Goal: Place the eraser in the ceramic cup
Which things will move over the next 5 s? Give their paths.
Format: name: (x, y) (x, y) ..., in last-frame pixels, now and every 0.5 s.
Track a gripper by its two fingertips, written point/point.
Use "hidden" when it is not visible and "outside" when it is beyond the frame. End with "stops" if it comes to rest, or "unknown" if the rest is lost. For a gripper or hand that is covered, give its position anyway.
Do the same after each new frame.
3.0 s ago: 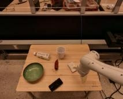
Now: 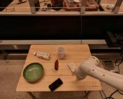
black smartphone: (56, 85) (56, 85) (56, 85) (56, 85) (56, 85) (56, 84) (57, 82) (58, 80) (58, 78) (59, 76) (60, 74)
robot's right gripper: (76, 80)/(72, 72) (74, 82)/(70, 74) (71, 82)/(67, 74) (72, 84)/(66, 73) (68, 84)/(61, 71) (65, 84)/(57, 72) (63, 86)/(55, 74) (63, 87)/(56, 75) (62, 85)/(57, 77) (61, 84)/(57, 77) (61, 80)/(57, 73)

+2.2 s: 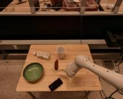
black smartphone: (56, 85) (56, 83) (57, 81) (58, 79) (59, 77) (59, 75) (60, 73) (61, 71) (62, 69) (62, 67) (63, 66)
robot's right gripper: (67, 84)/(59, 71) (63, 85)/(55, 73) (63, 86)/(55, 75) (63, 87)/(56, 76) (60, 84)/(56, 77) (61, 83)/(57, 76) (61, 80)/(57, 73) (63, 77)/(59, 69) (64, 74)/(61, 66) (68, 70)/(65, 62) (68, 66)/(65, 58)

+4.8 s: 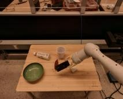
black smartphone: (63, 66) (63, 65) (64, 64) (64, 63) (65, 61) (65, 60) (65, 59) (66, 58) (66, 57) (67, 56) (67, 55)
robot's right gripper: (68, 67)/(65, 60) (68, 66)/(65, 58) (71, 63)/(69, 56) (72, 62)/(70, 55) (73, 61)/(71, 54) (73, 60)/(70, 53) (74, 60)/(71, 52) (71, 59)/(69, 52) (72, 57)/(70, 50) (73, 56)/(71, 49) (72, 56)/(69, 49)

